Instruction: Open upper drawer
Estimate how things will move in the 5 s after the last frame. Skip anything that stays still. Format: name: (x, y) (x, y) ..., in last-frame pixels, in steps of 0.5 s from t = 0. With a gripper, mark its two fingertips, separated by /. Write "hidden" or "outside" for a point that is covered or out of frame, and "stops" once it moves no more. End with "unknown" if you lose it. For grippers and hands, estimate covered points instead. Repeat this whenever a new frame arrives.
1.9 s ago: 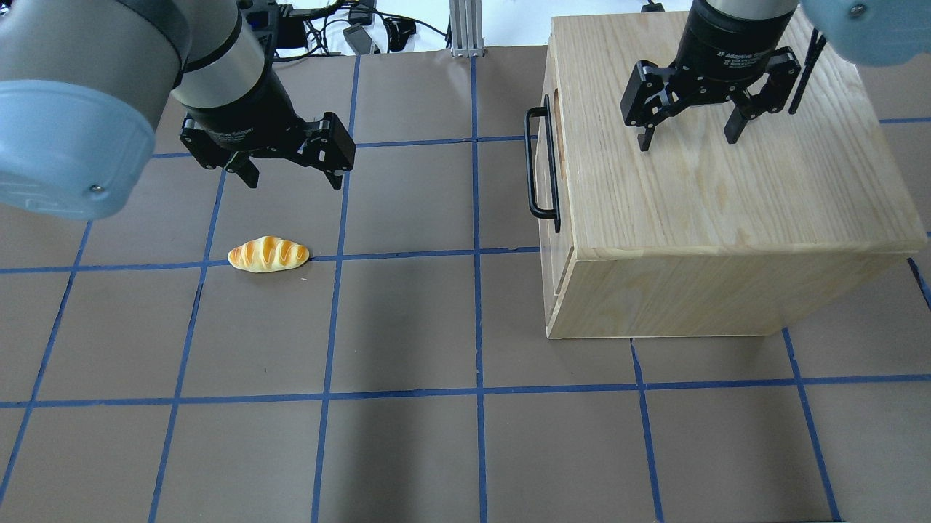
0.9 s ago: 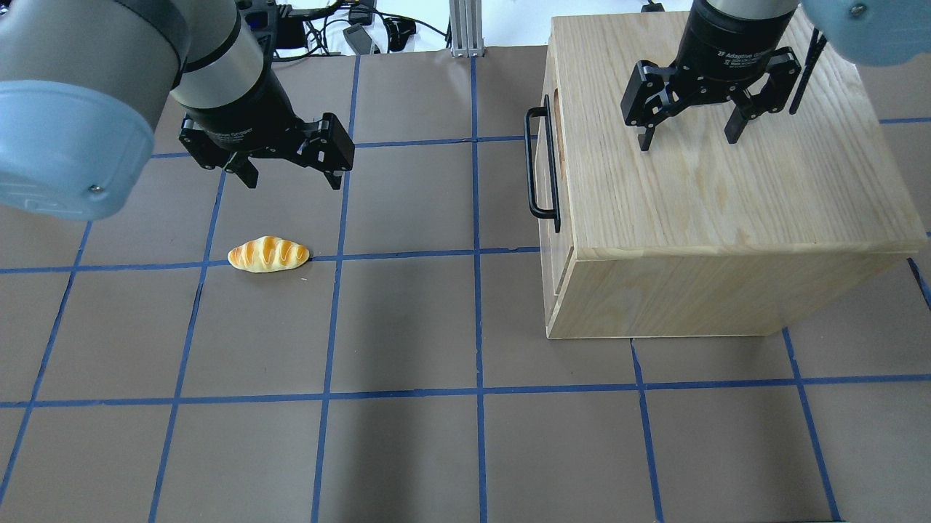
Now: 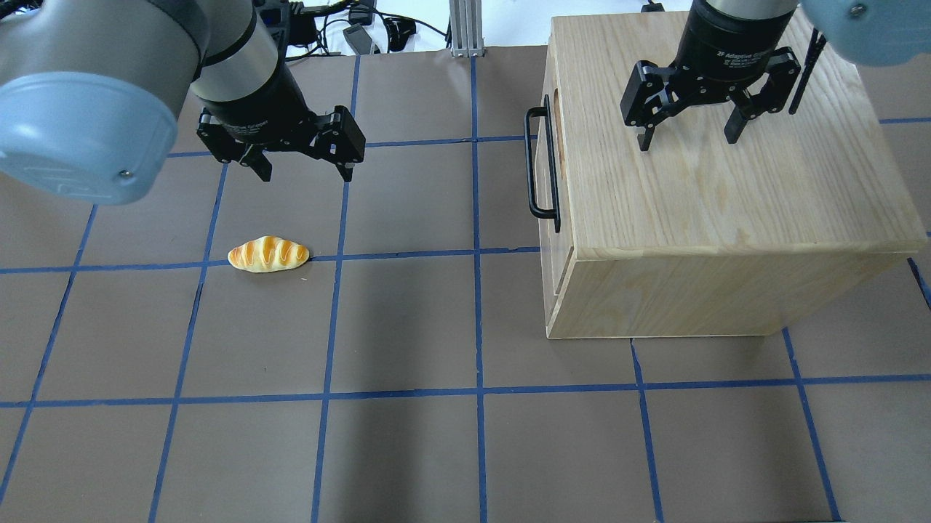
robot's left gripper: (281, 172)/(354, 171) (358, 165)/(423, 151) (432, 161)/(491, 138) (461, 167)/(519, 142) (467, 172)/(525, 147) (466, 175)/(525, 150) (469, 179)/(529, 155) (473, 183)/(532, 160) (481, 188)/(539, 166) (479, 189)/(538, 169) (467, 187)/(527, 173)

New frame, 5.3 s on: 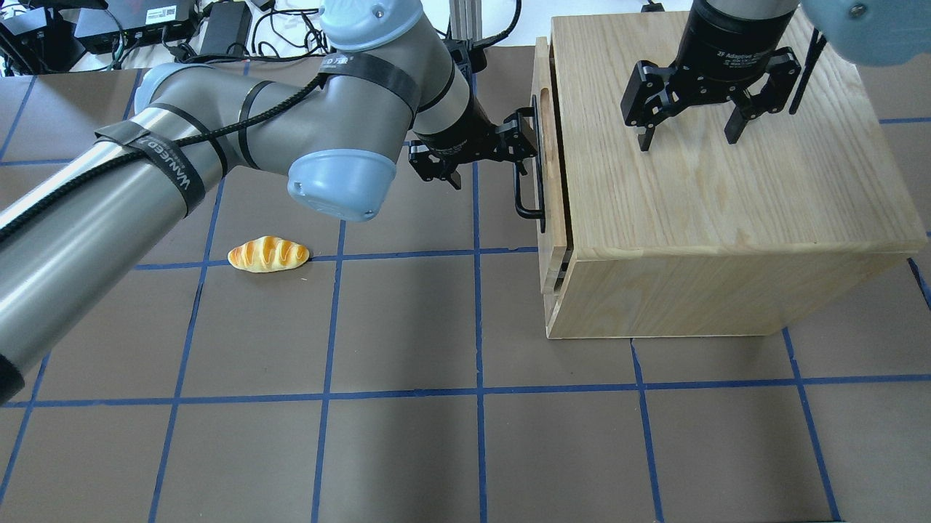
wooden upper drawer with black handle: (668, 163) (657, 163) (642, 164) (631, 164) (603, 164) (580, 166) (569, 166) (563, 166) (557, 166) stops
robot's left gripper: (459, 183)/(519, 170) (450, 180)/(510, 170) (437, 178)/(496, 170) (422, 176)/(481, 168) (401, 176)/(460, 170) (378, 177)/(436, 172) (362, 178)/(420, 172) (351, 177)/(410, 171) (349, 178)/(408, 172) (319, 177)/(382, 175) (220, 184)/(290, 193)

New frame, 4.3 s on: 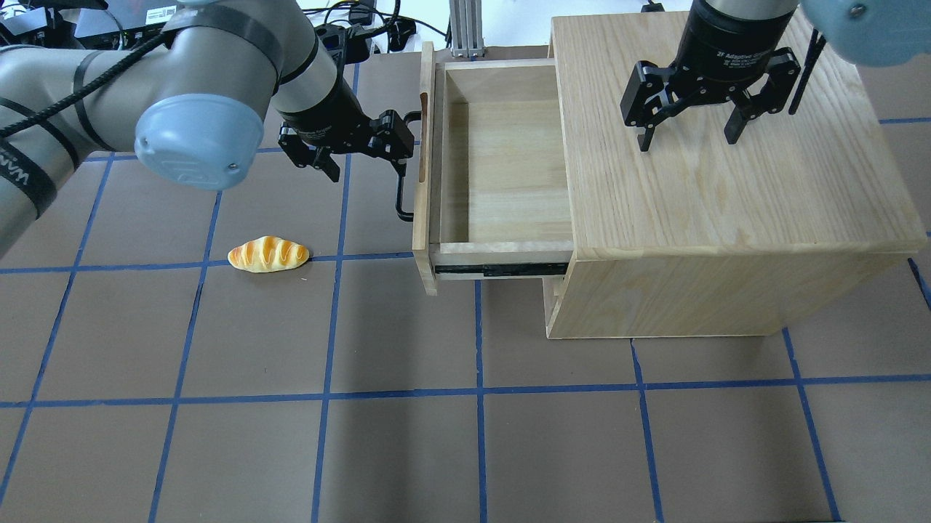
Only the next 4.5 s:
robot's left gripper: (335, 176)/(397, 172) (255, 182)/(322, 187) (179, 186)/(254, 198) (176, 180)/(255, 187) (176, 179)/(255, 184) (178, 179)/(257, 182) (186, 174)/(264, 177) (189, 171)/(267, 173) (198, 170)/(275, 171) (201, 169)/(277, 169)

